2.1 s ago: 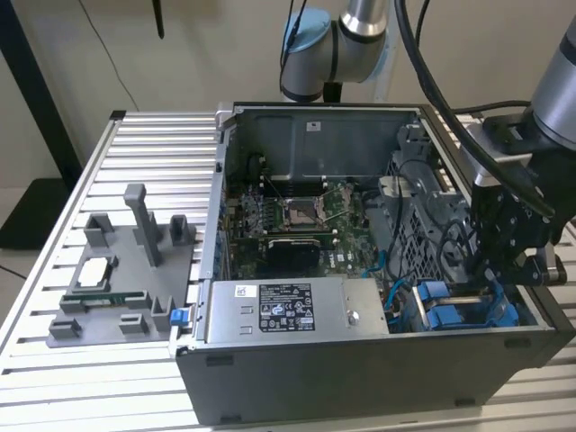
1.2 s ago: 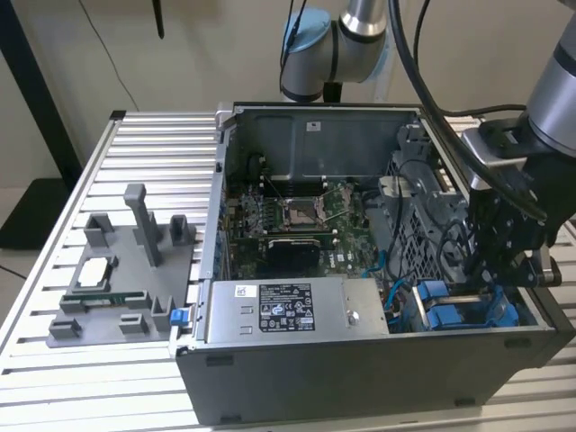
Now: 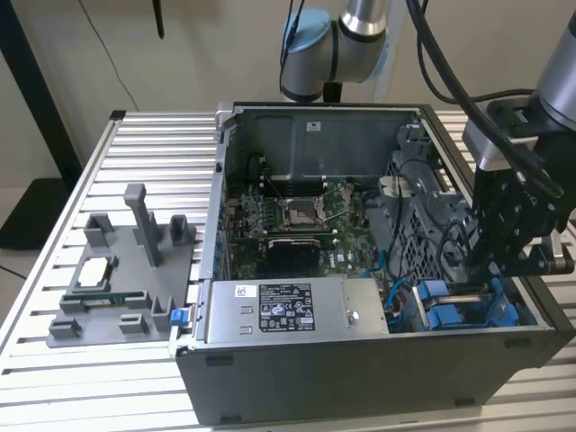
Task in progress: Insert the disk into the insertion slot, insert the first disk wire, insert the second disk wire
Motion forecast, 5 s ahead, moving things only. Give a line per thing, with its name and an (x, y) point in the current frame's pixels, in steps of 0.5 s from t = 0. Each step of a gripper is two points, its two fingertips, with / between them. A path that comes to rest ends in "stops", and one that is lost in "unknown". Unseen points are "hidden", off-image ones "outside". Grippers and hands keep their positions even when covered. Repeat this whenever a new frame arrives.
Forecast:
black robot gripper: (479, 279)/(470, 266) (483, 273)/(474, 257) (488, 265)/(478, 248) (492, 257)/(482, 239) (493, 257)/(483, 239) (493, 256)/(483, 239) (494, 256)/(483, 239) (497, 255)/(487, 238) (501, 254)/(490, 237) (503, 253)/(492, 236) (504, 249)/(493, 232)

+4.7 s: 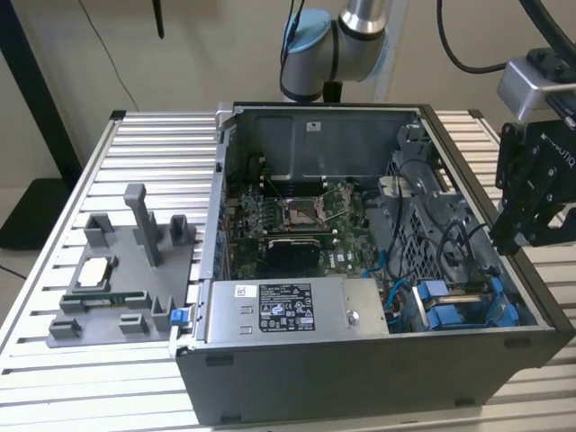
black robot gripper: (504, 253)/(493, 236) (504, 247)/(493, 230) (503, 241)/(493, 224) (503, 235)/(492, 218) (503, 229)/(492, 212) (503, 223)/(492, 207) (502, 216)/(492, 201) (501, 215)/(491, 200) (502, 215)/(492, 200) (502, 215)/(492, 200) (507, 223)/(497, 208)

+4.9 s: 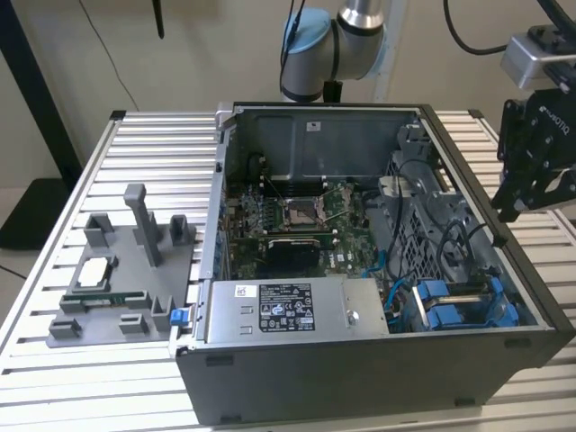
black robot gripper: (505, 220)/(495, 205) (515, 235)/(504, 219) (519, 242)/(508, 225) (520, 244)/(509, 228) (517, 246)/(506, 229) (513, 247)/(502, 230) (508, 246)/(499, 230) (502, 244)/(495, 230) (498, 244)/(492, 232) (494, 243)/(491, 234) (488, 240)/(485, 232)

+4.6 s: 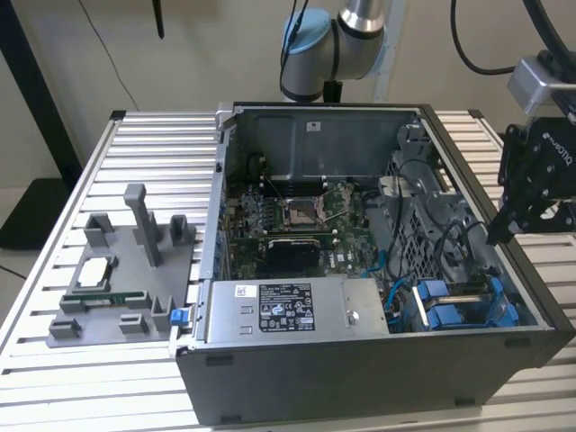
black disk cable with connector: (465, 239) (461, 238) (457, 236) (453, 234) (450, 235) (447, 237) (447, 239) stops
black robot gripper: (493, 243)/(491, 235) (486, 239)/(484, 232) (480, 236)/(477, 228) (473, 232)/(470, 225) (467, 234)/(464, 227) (464, 238)/(461, 231) (464, 244)/(461, 237) (464, 244)/(461, 237) (464, 245)/(461, 237) (464, 249)/(462, 241) (465, 254)/(462, 247)

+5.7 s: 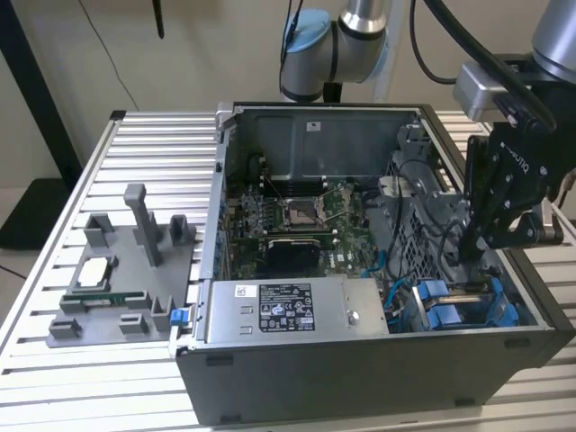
black robot gripper: (464, 261)/(462, 254) (464, 262)/(462, 255) (464, 265)/(462, 258) (464, 268)/(462, 261) (466, 273)/(463, 266) (467, 279)/(464, 271) (468, 284)/(465, 276) stops

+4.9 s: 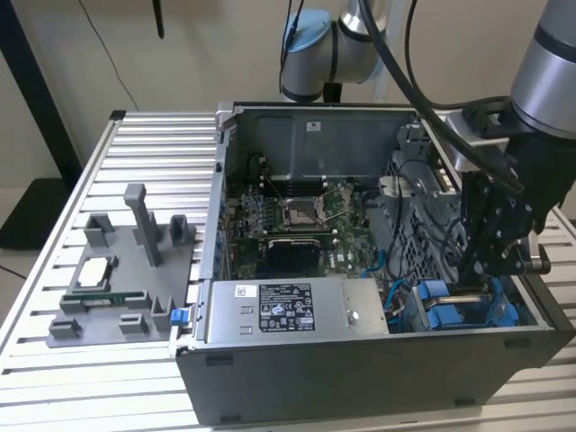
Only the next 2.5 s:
black robot gripper: (464, 286)/(462, 278) (468, 282)/(464, 271) (472, 277)/(466, 265) (475, 273)/(468, 258) (482, 262)/(473, 246) (488, 252)/(478, 236)

